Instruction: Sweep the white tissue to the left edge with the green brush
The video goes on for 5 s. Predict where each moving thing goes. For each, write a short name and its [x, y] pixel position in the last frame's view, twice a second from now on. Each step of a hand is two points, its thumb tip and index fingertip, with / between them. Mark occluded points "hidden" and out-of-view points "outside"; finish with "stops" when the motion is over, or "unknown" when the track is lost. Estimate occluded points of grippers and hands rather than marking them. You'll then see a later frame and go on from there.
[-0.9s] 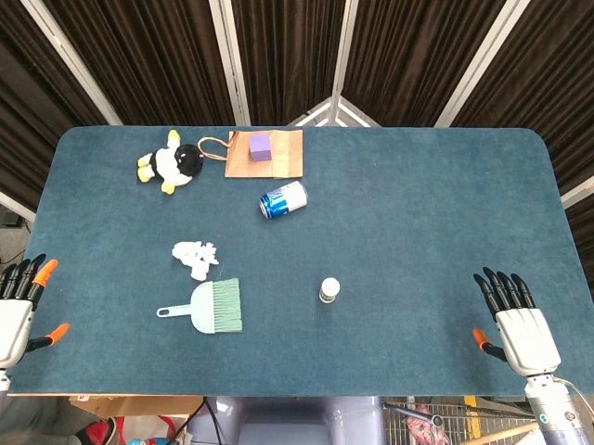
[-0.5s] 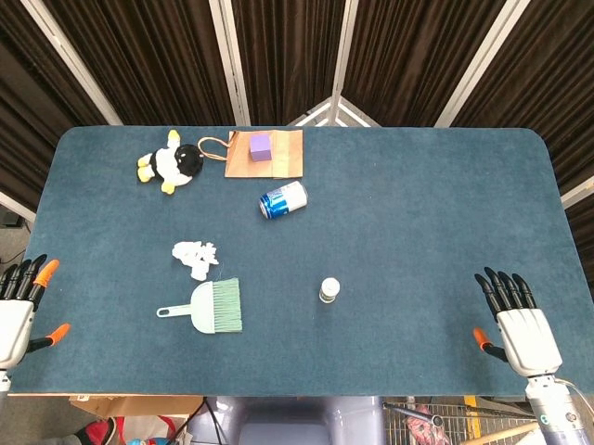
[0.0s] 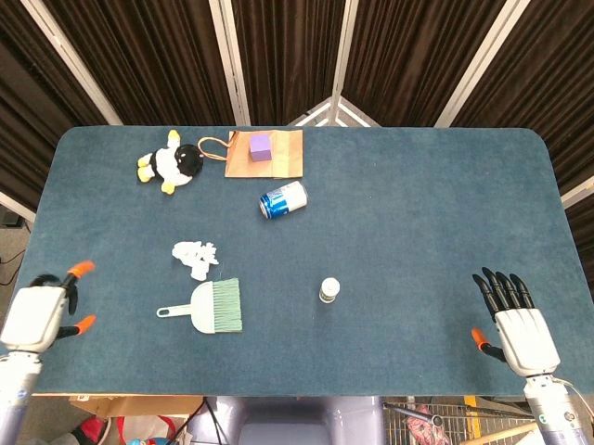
green hand brush: [210, 306] [210, 306] [209, 306] [208, 308] [209, 305] [225, 277] [217, 261] [141, 247] [136, 243] [179, 265] [120, 250]
large crumpled white tissue: [195, 253] [195, 253] [195, 253] [195, 253] [195, 253] [195, 253] [195, 253] [163, 248] [144, 243] [143, 242] [130, 241]
small white tissue wad: [200, 271] [200, 271] [200, 271] [200, 271] [200, 271] [200, 271] hidden [171, 271] [171, 271] [171, 271] hidden
left robot hand: [94, 317]/[93, 264] [146, 319]/[148, 296] [179, 321]/[181, 302] [175, 317]/[178, 303] [174, 309]/[176, 296] [187, 276]/[190, 261] [181, 259]/[183, 245] [102, 252]/[103, 238] [95, 250]/[96, 236] [140, 265]/[143, 253] [80, 258]/[80, 245]

